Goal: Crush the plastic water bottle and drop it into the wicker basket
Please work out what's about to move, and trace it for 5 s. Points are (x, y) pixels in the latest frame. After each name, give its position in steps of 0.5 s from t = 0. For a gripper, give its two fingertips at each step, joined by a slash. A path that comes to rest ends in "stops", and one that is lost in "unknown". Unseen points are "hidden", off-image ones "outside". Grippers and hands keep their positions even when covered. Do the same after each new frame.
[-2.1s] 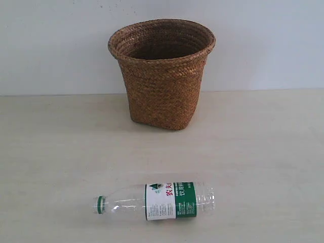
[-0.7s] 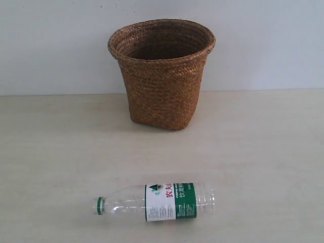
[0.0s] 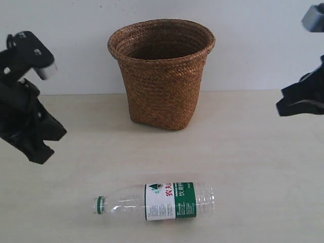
clear plastic water bottle with green and white label: (157, 202) (157, 202) (157, 202) (157, 202) (159, 200) (161, 198) (163, 194) (163, 192) (162, 193) (161, 195) (162, 196)
robot's left gripper: (58, 131)/(60, 132) (83, 182)/(83, 184) (110, 181)/(102, 218) (112, 187)/(104, 223) (112, 201)/(107, 222) (113, 204)/(111, 220) (115, 202)/(114, 218) (115, 201)/(115, 217) stops
robot's right gripper: (281, 110)/(281, 110) (212, 158)/(213, 157) (209, 162)/(209, 161) (209, 161)/(209, 161) (209, 166)/(209, 166) (196, 166)/(196, 165) (166, 174)/(166, 174) (156, 174)/(156, 174) (156, 192)/(156, 192) (158, 200)/(159, 200) (163, 204)/(163, 204)

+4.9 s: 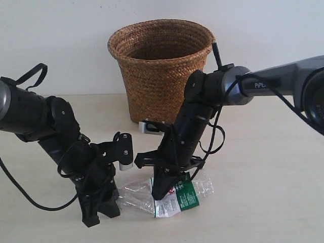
clear plastic water bottle with green and white label: (161, 196) (164, 196) (166, 198) (166, 202) (167, 202) (167, 200) (168, 193) (171, 182) (191, 86) (171, 41) hidden
robot's left gripper: (116, 200)/(116, 216) (120, 201)/(120, 216) (118, 206)/(118, 221) (118, 206)/(118, 222) (118, 207)/(118, 223) (120, 207)/(121, 223) (118, 206)/(119, 221) (118, 189)/(117, 206) (134, 102)/(135, 117) (123, 4)/(150, 41) (128, 21)/(143, 43)
robot's right gripper: (162, 203)/(162, 203) (166, 196)/(166, 196) (193, 180)/(194, 180) (195, 193)/(195, 193) (196, 204)/(196, 204) (199, 196)/(199, 196) (212, 155)/(212, 155) (265, 163)/(266, 162) (282, 162)/(282, 162) (281, 162)/(281, 162) (280, 159)/(280, 159)

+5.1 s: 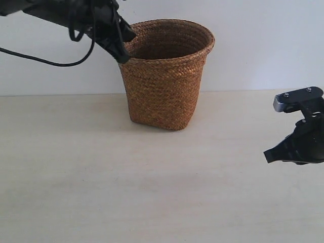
robot's left gripper: (130, 32)/(134, 38) (85, 70)/(86, 71) (15, 116)/(17, 117) outside outside outside outside outside outside outside outside
robot's right gripper: (280, 158)/(281, 158) (260, 135)/(261, 135) outside outside outside outside outside stops

